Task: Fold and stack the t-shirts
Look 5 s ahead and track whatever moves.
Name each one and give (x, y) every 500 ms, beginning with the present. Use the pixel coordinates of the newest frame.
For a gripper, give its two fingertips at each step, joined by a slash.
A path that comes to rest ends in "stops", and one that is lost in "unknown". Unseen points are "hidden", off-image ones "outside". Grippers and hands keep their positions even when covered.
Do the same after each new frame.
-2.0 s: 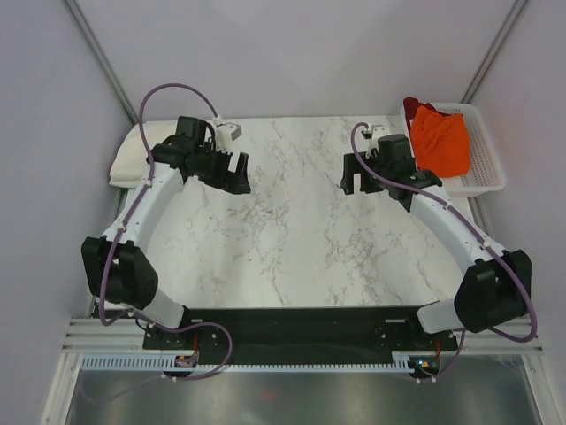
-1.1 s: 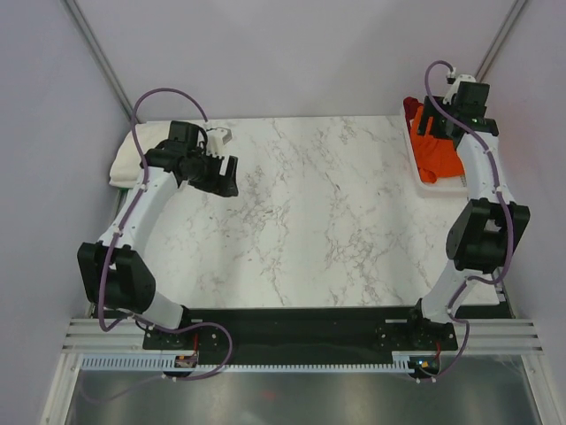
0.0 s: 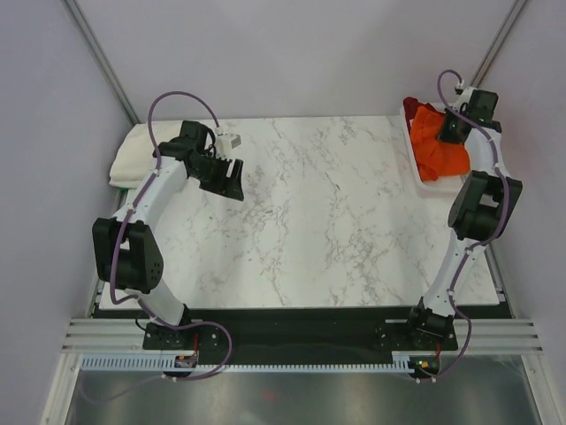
orange t-shirt: (440, 143) (365, 142) (312, 191) (295, 222) (295, 222) (295, 222) (295, 222) (295, 220) (295, 213) (296, 220) (296, 221)
robot's left gripper: (226, 193)/(243, 198) (214, 183)/(236, 188) (198, 178)/(219, 177) (200, 185)/(220, 183) (201, 196)/(221, 194) (200, 196)/(220, 195) (201, 197)/(220, 195) (201, 197)/(220, 195) (201, 195)/(220, 193) (200, 186)/(219, 185) (200, 191)/(219, 191)
robot's right gripper: (437, 136)/(437, 136) (390, 68)/(390, 68) (334, 124)/(338, 121) (323, 185)/(329, 175) (297, 200)/(302, 191) (292, 194)/(296, 185) (293, 193)/(296, 188) (294, 190)/(294, 190) (284, 107)/(284, 107) (291, 117)/(304, 93) (282, 188)/(291, 173)

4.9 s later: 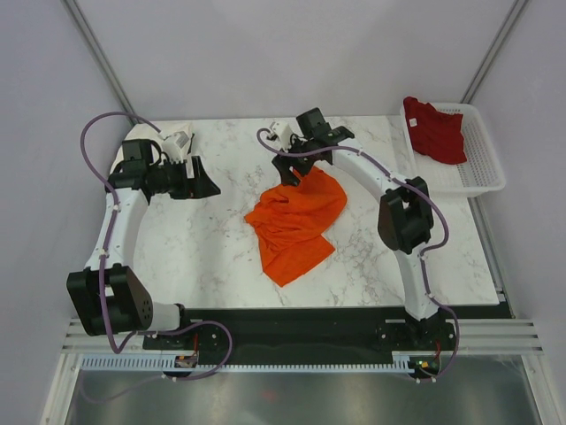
orange t-shirt: (296, 220) (296, 223) (290, 215) (283, 166) (306, 192) (313, 204) (313, 204) (313, 204) (313, 204) (310, 201) (299, 193)
robot's left gripper: (200, 191)/(219, 190) (198, 192)/(217, 192) (197, 192)/(216, 191) (195, 187)/(215, 186) (201, 189)/(218, 187) (200, 194)/(217, 192) (195, 205)/(213, 203) stops
robot's right gripper: (283, 184)/(292, 168) (285, 206)/(289, 198) (269, 164)/(270, 163) (276, 89)/(277, 86) (352, 185)/(364, 167) (305, 173)/(312, 159) (270, 179)/(274, 169) (268, 193)/(272, 183) (269, 193)/(273, 184) (270, 191)/(271, 189) (271, 183)/(271, 183)

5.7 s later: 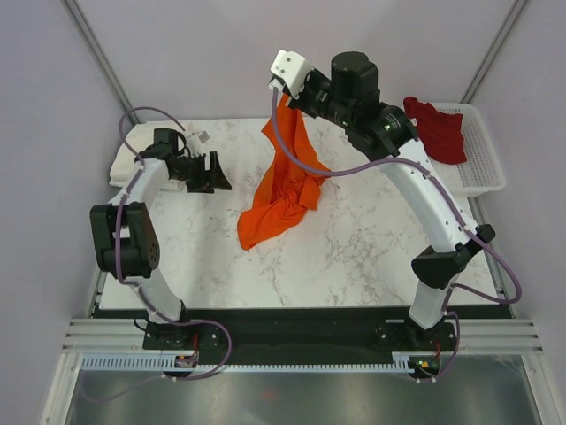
orange t-shirt: (284, 182) (283, 184) (283, 182) (289, 176) (290, 182) (291, 182) (291, 182) (284, 168) (297, 164) (302, 171) (303, 174)
robot's left gripper: (215, 191)/(231, 188) (241, 206)/(254, 205) (247, 219)/(247, 219) (266, 236)/(268, 238) (254, 227)/(263, 234) (252, 219)/(261, 225) (256, 216)/(258, 217) (247, 185)/(247, 185) (240, 194)/(247, 200) (234, 205)/(241, 211) (241, 210)/(250, 217)
robot's right gripper: (290, 86)/(290, 86) (297, 90)/(297, 90) (293, 91)/(293, 91) (305, 71)/(305, 71) (317, 66)/(317, 66) (319, 67)/(319, 67) (320, 67)/(320, 67) (322, 68)/(322, 68) (346, 100)/(346, 100) (367, 89)/(367, 89) (370, 87)/(370, 87)

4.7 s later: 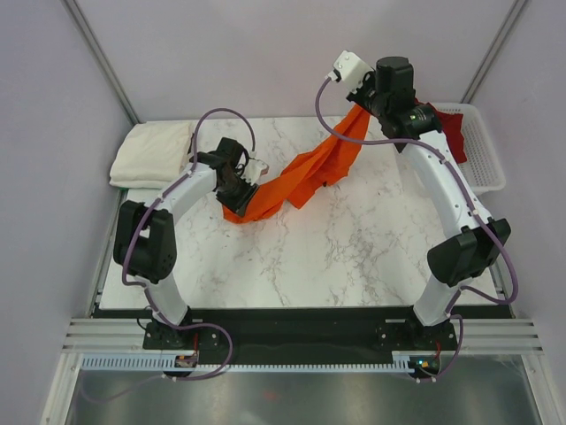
robot's left gripper: (235, 209)/(243, 215) (249, 212)/(257, 220) (261, 208)/(261, 208) (250, 155)/(250, 155) (238, 148)/(238, 148) (245, 161)/(245, 161) (231, 152)/(240, 160) (218, 170)/(226, 170) (230, 181)/(235, 180) (233, 183)/(236, 182) (236, 184)/(239, 183)
robot's right gripper: (370, 88)/(370, 88) (371, 87)/(371, 87) (370, 87)/(370, 87) (372, 80)/(372, 80) (393, 69)/(393, 69) (366, 105)/(366, 105) (351, 112)/(351, 112) stops

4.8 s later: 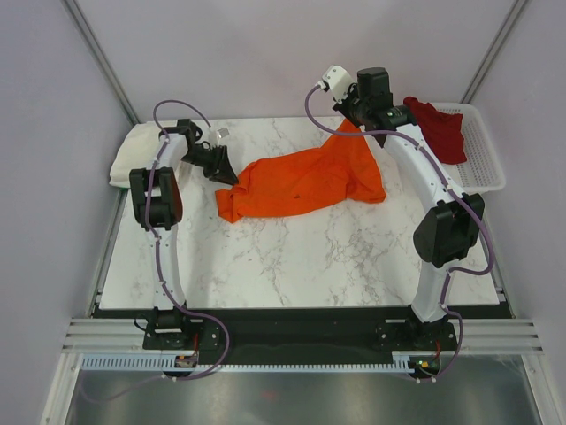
orange t-shirt: (308, 178) (308, 178) (308, 179) (308, 179) (306, 178) (299, 168) (298, 140) (307, 153) (307, 197) (298, 235) (296, 220)
robot's left gripper: (236, 184)/(239, 182) (234, 186)/(238, 185) (236, 186)/(238, 186) (238, 186)/(239, 186) (235, 182)/(235, 182) (206, 132)/(206, 132) (167, 96)/(167, 96) (99, 96)/(99, 96) (130, 96)/(130, 96) (199, 174)/(199, 174) (208, 153)/(208, 153)
robot's right gripper: (351, 108)/(351, 108) (351, 108)/(351, 108) (350, 111)/(350, 111) (349, 112)/(349, 112) (349, 112)/(349, 112) (368, 100)/(368, 100) (432, 45)/(432, 45) (520, 52)/(520, 52) (466, 39)/(466, 39) (374, 134)/(374, 134) (361, 122)/(361, 122)

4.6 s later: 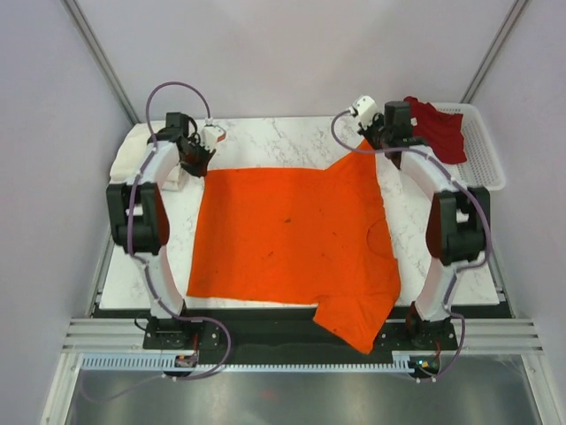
orange t-shirt: (296, 240) (296, 212) (296, 205) (296, 203) (297, 215) (299, 224) stops
robot's left gripper: (206, 174)/(206, 174) (207, 148)/(207, 148) (203, 143)/(203, 143) (201, 136)/(201, 136) (201, 166)/(201, 166) (197, 191)/(197, 191) (194, 189)/(199, 192) (208, 181)/(210, 182) (211, 181)/(213, 182) (211, 184)/(214, 185) (210, 187)/(211, 187)
robot's right gripper: (371, 135)/(371, 135) (361, 115)/(361, 115) (362, 112)/(362, 112) (369, 107)/(369, 107) (374, 143)/(374, 143) (376, 189)/(376, 189) (372, 192)/(376, 188) (362, 163)/(368, 158) (368, 161)/(375, 156) (368, 173)/(370, 172) (378, 169)/(378, 169)

